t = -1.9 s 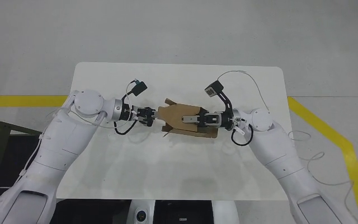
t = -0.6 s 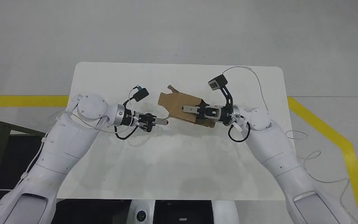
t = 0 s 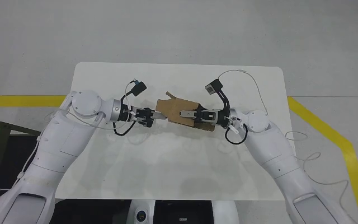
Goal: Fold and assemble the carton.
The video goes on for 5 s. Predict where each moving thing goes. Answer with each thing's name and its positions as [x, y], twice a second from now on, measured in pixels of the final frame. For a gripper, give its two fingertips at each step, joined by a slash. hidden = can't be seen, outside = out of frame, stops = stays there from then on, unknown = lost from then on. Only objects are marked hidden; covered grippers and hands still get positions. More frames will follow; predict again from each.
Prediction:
brown cardboard carton: [183, 113] [182, 114] [184, 123] [185, 128] [184, 128] [182, 128] [188, 124] [188, 125] [184, 127] [183, 126] [182, 124]
robot's left gripper: [153, 121]/[167, 117] [155, 122]/[170, 118] [152, 119]/[166, 114] [148, 117]/[162, 110] [152, 124]/[167, 119] [154, 123]/[168, 118] [148, 120]/[161, 113] [145, 119]/[161, 115] [145, 121]/[162, 116] [147, 123]/[164, 119] [150, 125]/[165, 121]
robot's right gripper: [180, 113]/[180, 113] [177, 115]/[177, 115] [182, 116]/[182, 116] [179, 133]/[179, 133] [178, 129]/[178, 129] [174, 131]/[174, 131] [182, 124]/[182, 124] [181, 125]/[181, 125] [176, 128]/[176, 128] [171, 126]/[171, 126] [170, 123]/[170, 123]

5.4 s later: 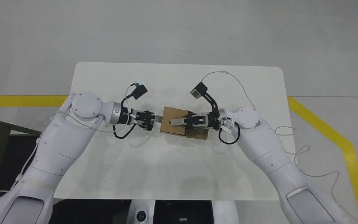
robot's left gripper: [153, 125]/[167, 120] [152, 125]/[164, 116] [157, 127]/[165, 117] [159, 127]/[167, 116] [156, 124]/[165, 114] [145, 105]/[154, 102] [138, 94]/[151, 102] [137, 90]/[152, 102] [136, 92]/[150, 119] [146, 103]/[154, 137] [155, 108]/[164, 143]
robot's right gripper: [169, 123]/[169, 123] [172, 120]/[172, 120] [170, 120]/[170, 120] [170, 119]/[170, 119] [173, 119]/[172, 119] [171, 123]/[171, 123] [167, 124]/[168, 124] [169, 119]/[171, 122] [177, 117]/[179, 120] [183, 117]/[186, 119] [195, 118]/[195, 118]

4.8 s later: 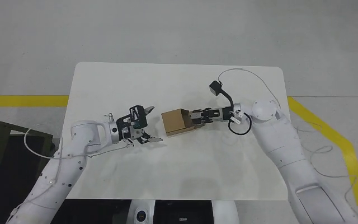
robot's left gripper: [153, 107]/[162, 142] [158, 111]/[167, 145] [163, 105]/[173, 136] [166, 104]/[175, 136] stops
robot's right gripper: [190, 116]/[191, 117] [198, 127]/[198, 127] [195, 131]/[195, 131] [188, 127]/[188, 127] [182, 125]/[182, 125] [189, 120]/[189, 120] [192, 113]/[192, 113] [187, 118]/[187, 118] [180, 121]/[180, 122] [182, 119]/[182, 119] [197, 113]/[199, 114]

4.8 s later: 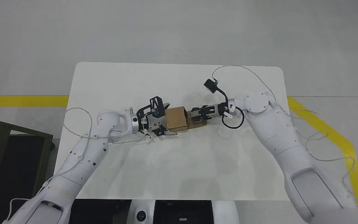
brown cardboard carton: [183, 119] [183, 119] [183, 119] [181, 120] [177, 121] stops
robot's right gripper: [190, 115]/[190, 115] [201, 114]/[205, 115] [199, 118]/[206, 119] [193, 118]/[199, 120] [183, 122]/[188, 123] [181, 122]/[184, 123] [185, 121]/[187, 122] [182, 122]/[184, 123] [180, 123]/[183, 124] [187, 120]/[188, 121] [183, 125]/[183, 125]

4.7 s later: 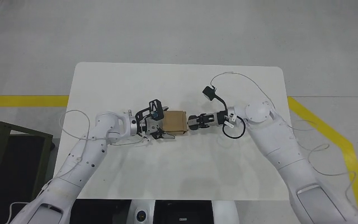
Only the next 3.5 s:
robot's left gripper: [167, 108]/[174, 139] [168, 108]/[175, 139] [157, 105]/[166, 134] [133, 84]/[150, 107] [110, 65]/[131, 84] [98, 52]/[122, 72] stops
robot's right gripper: [187, 123]/[187, 123] [183, 124]/[183, 124] [188, 117]/[188, 117] [198, 106]/[204, 96] [210, 94]/[229, 73] [221, 86]/[247, 66] stops

